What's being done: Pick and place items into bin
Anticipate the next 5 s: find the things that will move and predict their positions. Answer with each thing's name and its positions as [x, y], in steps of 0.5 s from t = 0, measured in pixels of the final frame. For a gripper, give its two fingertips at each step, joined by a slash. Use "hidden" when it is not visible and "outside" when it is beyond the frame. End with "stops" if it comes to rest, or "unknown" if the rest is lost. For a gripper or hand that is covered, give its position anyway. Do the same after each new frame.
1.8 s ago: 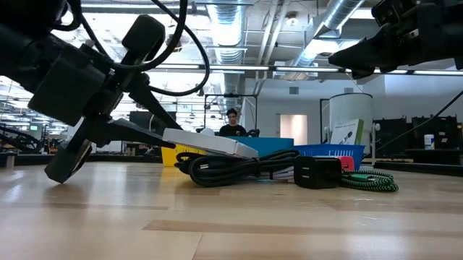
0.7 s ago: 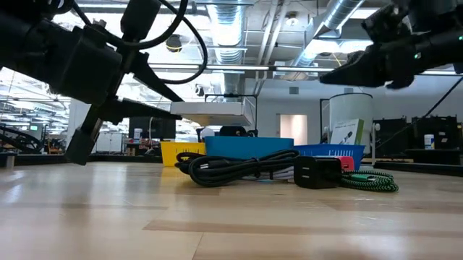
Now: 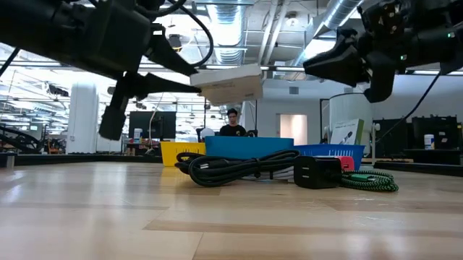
white product box: [228, 84] [237, 77] [243, 66] [243, 66] [243, 66] [244, 66] [243, 66] [245, 66] [248, 65] [259, 59] [271, 52]
robot's left gripper: [203, 81]/[201, 88] [212, 74]/[210, 81] [220, 64]/[219, 70] [220, 64]/[219, 70] [220, 64]/[219, 70] [220, 64]/[219, 70] [220, 65]/[219, 71] [220, 63]/[219, 72] [218, 62]/[215, 82] [204, 69]/[201, 90] [198, 7]/[203, 21]
robot's right gripper: [304, 68]/[303, 63] [296, 75]/[295, 69] [280, 80]/[279, 67] [280, 78]/[277, 55] [270, 56]/[266, 32] [252, 70]/[245, 44] [249, 56]/[247, 47] [249, 54]/[248, 48] [249, 55]/[248, 49] [254, 59]/[254, 54] [258, 46]/[259, 43]

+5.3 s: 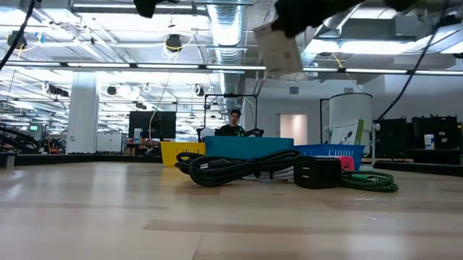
white product box: [278, 48] [293, 76] [309, 104] [319, 115] [324, 115] [327, 121] [327, 131] [328, 141] stops
robot's left gripper: outside outside/[191, 11] [191, 0]/[193, 13] outside outside/[212, 6] outside/[212, 6] outside/[212, 6] outside/[212, 6] outside/[212, 6] [211, 7]/[213, 18] [207, 16]/[210, 15]
robot's right gripper: [274, 24]/[276, 23] [293, 44]/[295, 45] [302, 81]/[305, 82] [318, 94]/[321, 95] [322, 92]/[325, 93] [322, 94]/[328, 96] [322, 94]/[328, 96] [321, 94]/[327, 95] [308, 81]/[312, 82] [319, 55]/[320, 56] [331, 44]/[329, 46]

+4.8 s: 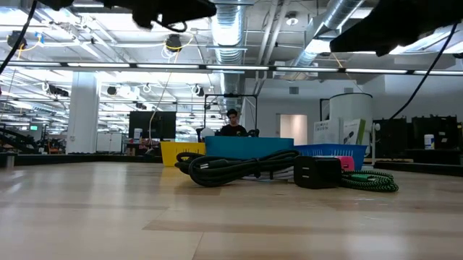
robot's left gripper: [215, 9]/[216, 13] [181, 62]/[175, 54] [168, 74]/[171, 79] [153, 73]/[148, 68] [149, 66]/[146, 63] [148, 66]/[145, 61] [148, 66]/[144, 60] stops
robot's right gripper: [330, 46]/[329, 48] [319, 35]/[319, 36] [307, 41]/[303, 43] [283, 74]/[277, 76] [274, 114]/[267, 114] [284, 116]/[267, 117] [331, 124]/[311, 126] [342, 142]/[316, 142] [348, 151]/[319, 149] [347, 159]/[317, 155] [341, 159]/[311, 154]

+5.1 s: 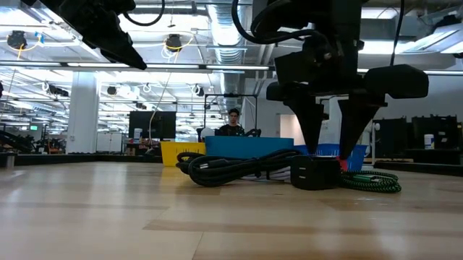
pink charger: [332, 166] [332, 166] [336, 164] [338, 163] [338, 164] [322, 140] [294, 99] [266, 57] hidden hidden hidden
robot's left gripper: [145, 68]/[142, 62] [145, 68]/[142, 62] [145, 68]/[142, 62] [145, 68]/[142, 62] [145, 68]/[142, 62] [145, 68]/[142, 62] [147, 66]/[144, 60] [159, 58]/[157, 52] [176, 37]/[177, 29] outside [205, 16]/outside
robot's right gripper: [341, 159]/[311, 154] [341, 159]/[309, 155] [348, 172]/[315, 167] [349, 175]/[316, 170] [349, 173]/[316, 168] [344, 165]/[320, 161] [329, 139]/[307, 136] [272, 64]/[258, 63] outside outside outside

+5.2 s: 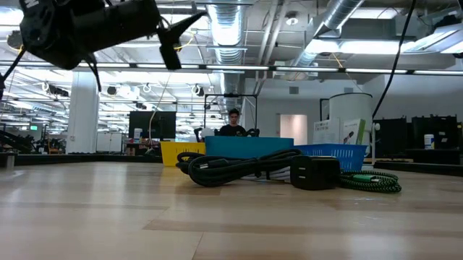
robot's left gripper: [206, 13]/outside outside [210, 1]/outside [211, 3]/outside [216, 22]/[213, 2] [215, 25]/[213, 6] outside outside outside outside outside

